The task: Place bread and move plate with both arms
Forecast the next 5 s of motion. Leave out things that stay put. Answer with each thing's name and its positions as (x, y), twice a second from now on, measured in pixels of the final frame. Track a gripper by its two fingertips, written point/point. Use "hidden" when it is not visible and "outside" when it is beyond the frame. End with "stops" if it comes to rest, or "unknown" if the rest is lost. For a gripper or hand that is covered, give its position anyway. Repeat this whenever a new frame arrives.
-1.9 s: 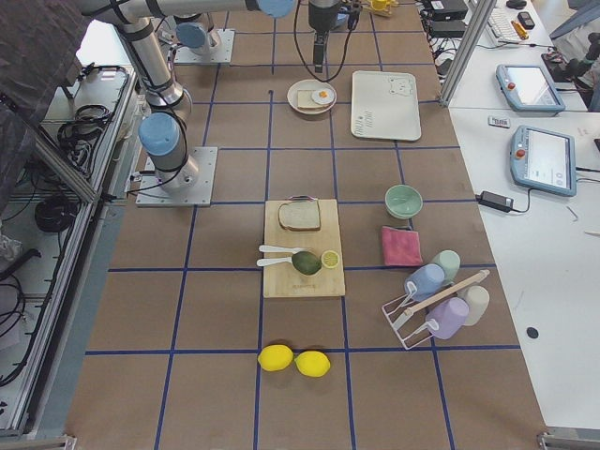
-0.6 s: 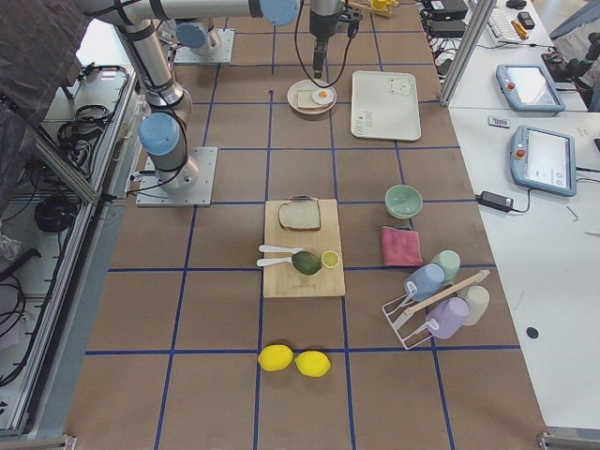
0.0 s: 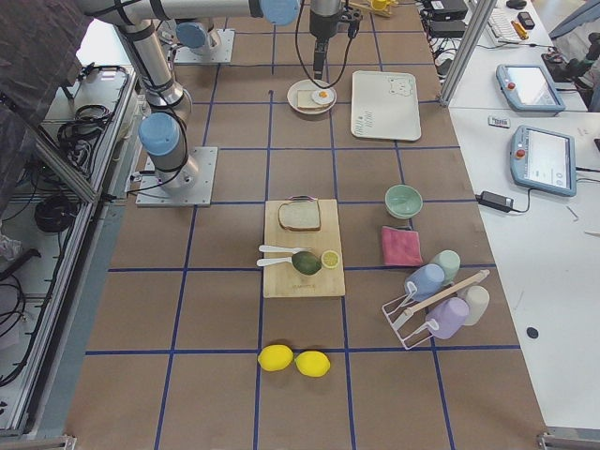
robot's right gripper: (322, 60)/(318, 78) (324, 60)/(321, 79) (322, 89)/(320, 105) (311, 143)/(309, 156) (308, 188)/(308, 200) (304, 197)/(304, 207) (299, 202)/(299, 210) (297, 205)/(297, 208) (298, 205)/(298, 207) (298, 206)/(298, 206) (303, 205)/(303, 206)

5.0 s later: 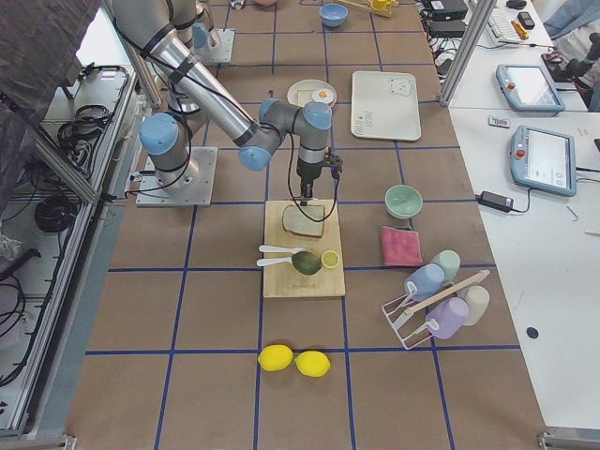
loose bread slice: (304, 220) (306, 198) (307, 176) (308, 140) (309, 104) (311, 93) stops
robot's right gripper: (303, 205)/(303, 205) (305, 194)/(305, 194) (308, 163)/(308, 163) (309, 114)/(309, 114) (306, 81)/(306, 81) (312, 78)/(312, 78) (313, 82)/(313, 82) (315, 82)/(314, 82) (310, 79)/(310, 79) (317, 74)/(316, 80) (331, 72)/(329, 89)

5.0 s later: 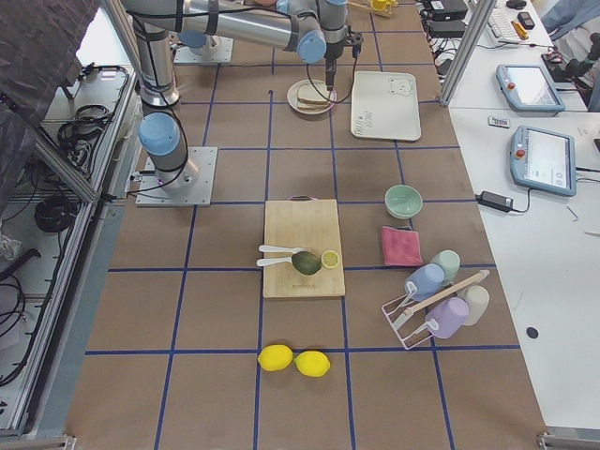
loose bread slice: (314, 92) (314, 92) (314, 92) (314, 92) (314, 92) (314, 92) (315, 92) (318, 91) (321, 89) (338, 86) (362, 81)
round cream plate: (311, 97) (311, 97) (311, 97) (311, 97) (311, 97) (311, 97) (312, 96) (315, 95) (319, 94) (336, 91) (360, 86)
bread slice with fried egg: (312, 98) (312, 98) (312, 98) (312, 98) (312, 98) (312, 98) (313, 98) (316, 98) (320, 97) (337, 93) (361, 89)
robot's left gripper: outside/(311, 7) outside/(319, 9) (322, 11)/(325, 22) (326, 40)/(329, 49) (324, 60)/(326, 70) (319, 73)/(319, 80) (316, 76)/(316, 82) (314, 79)/(314, 83) (316, 79)/(316, 80) (328, 66)/(328, 66) (349, 57)/(349, 58)
robot's right gripper: (331, 72)/(329, 89) (329, 53)/(329, 72) (328, 45)/(330, 64) (327, 47)/(331, 64) (331, 45)/(336, 62) stops

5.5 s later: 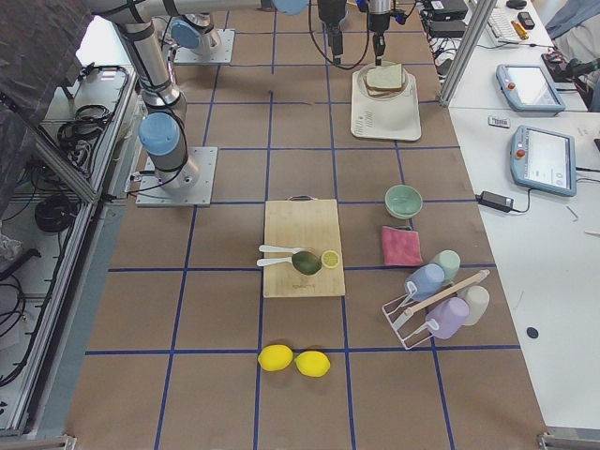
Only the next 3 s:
loose bread slice: (384, 77) (388, 88) (391, 95) stops
round cream plate: (383, 82) (387, 92) (389, 99) stops
bread slice with fried egg: (383, 84) (387, 95) (389, 102) stops
robot's left gripper: (377, 63)/(377, 64) (384, 75)/(384, 76) (384, 77)/(385, 78) (383, 52)/(389, 58) (369, 11)/(373, 21) outside outside

